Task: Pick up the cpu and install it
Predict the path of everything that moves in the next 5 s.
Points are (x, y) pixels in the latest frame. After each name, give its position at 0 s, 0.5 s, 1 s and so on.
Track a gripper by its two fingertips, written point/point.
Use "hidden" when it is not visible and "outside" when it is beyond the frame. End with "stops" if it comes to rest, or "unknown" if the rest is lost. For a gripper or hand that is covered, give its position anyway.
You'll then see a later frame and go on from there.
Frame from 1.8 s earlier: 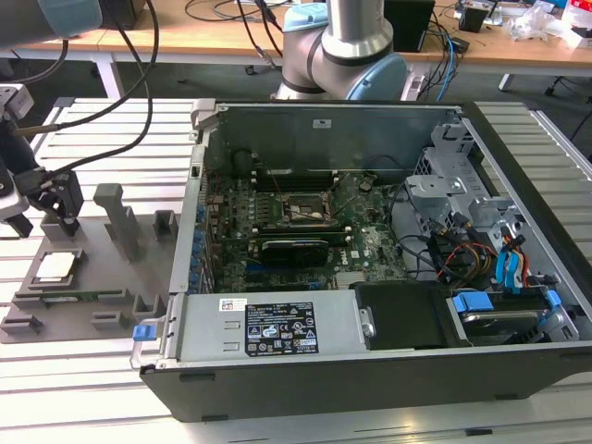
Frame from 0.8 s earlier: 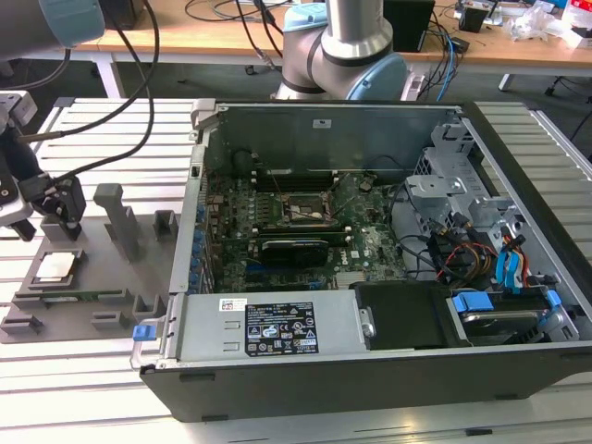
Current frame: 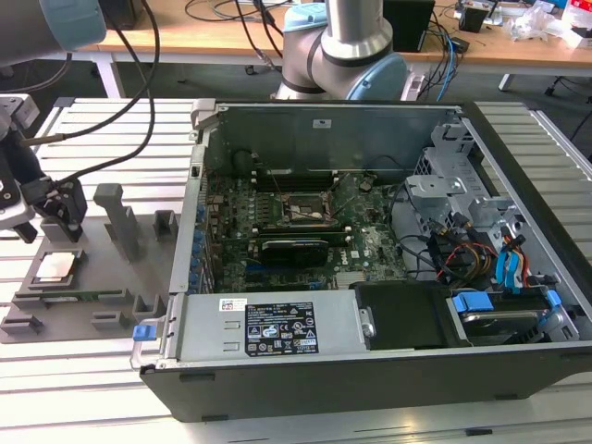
gripper: (89, 253)/(50, 255) (90, 255)/(51, 256) (91, 256)/(52, 257) (92, 258)/(54, 259) (91, 260)/(53, 262) (88, 267)/(49, 269) (89, 274)/(50, 277) (91, 278)/(53, 280) stops

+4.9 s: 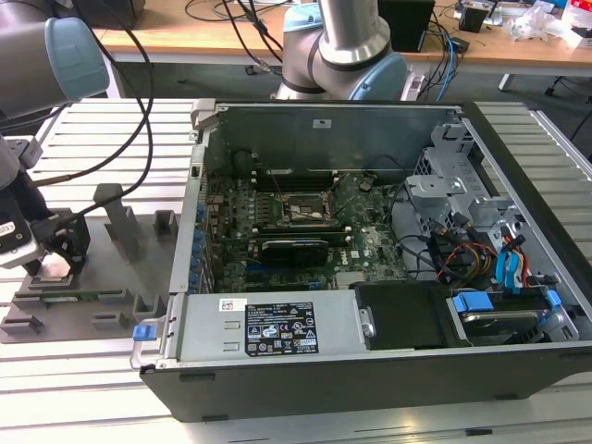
silver square CPU: (56, 265) (57, 265) (57, 265) (56, 265) (56, 264) (55, 264) (52, 260) (49, 257) (46, 254) (42, 249) (37, 243)
gripper: (93, 281)/(55, 284) (92, 281)/(56, 284) (89, 282)/(59, 284) (89, 282)/(59, 284) (89, 282)/(59, 284) (87, 279)/(57, 282) (85, 276)/(54, 279) (83, 274)/(52, 276) (82, 272)/(51, 275) (78, 268)/(47, 270) (76, 264)/(43, 267)

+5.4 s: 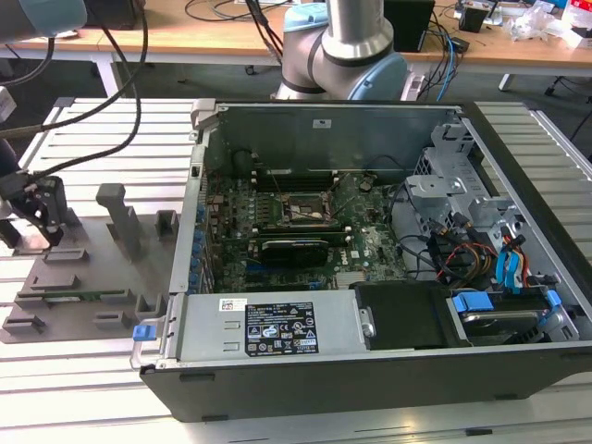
silver square CPU: (32, 239) (28, 233) (24, 228) (20, 222) (14, 215) (9, 208) (5, 201) (2, 196) (0, 190) hidden hidden
gripper: (72, 260)/(39, 262) (68, 255)/(34, 257) (65, 251)/(31, 254) (60, 245)/(25, 247) (56, 240)/(21, 242) (52, 234)/(15, 237) (47, 228)/(10, 231) (44, 224)/(6, 226) (41, 220)/(2, 222) (36, 213)/outside (31, 208)/outside

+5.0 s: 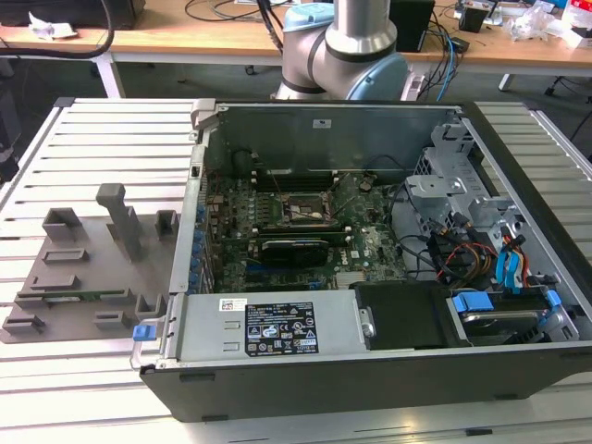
silver square CPU: hidden hidden hidden hidden hidden hidden hidden hidden hidden (31, 136) (45, 136)
gripper: (31, 208)/outside (25, 200)/outside (18, 191)/outside (11, 182)/outside (7, 176)/outside (9, 176)/outside (34, 175)/outside (50, 175)/(7, 177) (60, 175)/(16, 177) (76, 174)/(33, 177) (91, 174)/(48, 176)

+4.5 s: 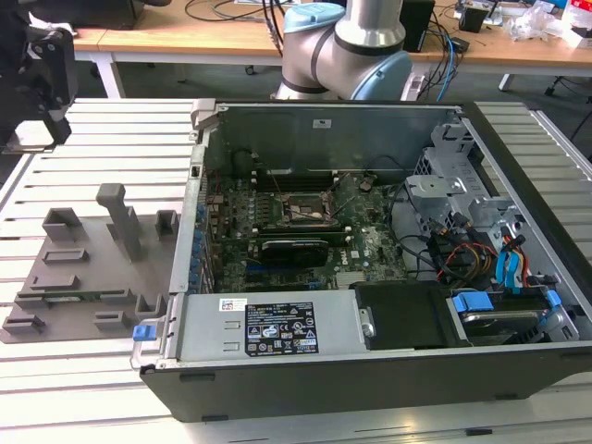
silver square CPU: (31, 136) (45, 136) (58, 136) (68, 136) (86, 137) (105, 138) (123, 138) (141, 139) (149, 139) (154, 140) (160, 141)
gripper: (76, 174)/(33, 177) (91, 174)/(48, 176) (100, 174)/(58, 177) (110, 174)/(67, 177) (122, 174)/(80, 176) (148, 173)/(107, 176) (173, 173)/(133, 175) (177, 173)/(137, 175) (181, 173)/(141, 175) (186, 173)/(146, 175) (191, 174)/(151, 176)

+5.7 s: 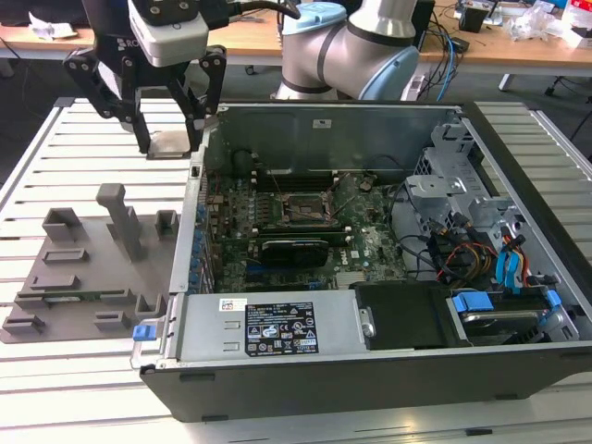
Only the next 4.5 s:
silver square CPU: (169, 144) (177, 144) (184, 142) (190, 141) (206, 141) (223, 142) (237, 143) (250, 144) (259, 145) (267, 146)
gripper: (200, 176)/(161, 178) (207, 176)/(169, 178) (210, 172)/(172, 174) (214, 170)/(177, 172) (228, 170)/(191, 172) (246, 170)/(210, 172) (258, 170)/(223, 172) (268, 170)/(233, 172) (279, 170)/(244, 172) (286, 171)/(251, 173)

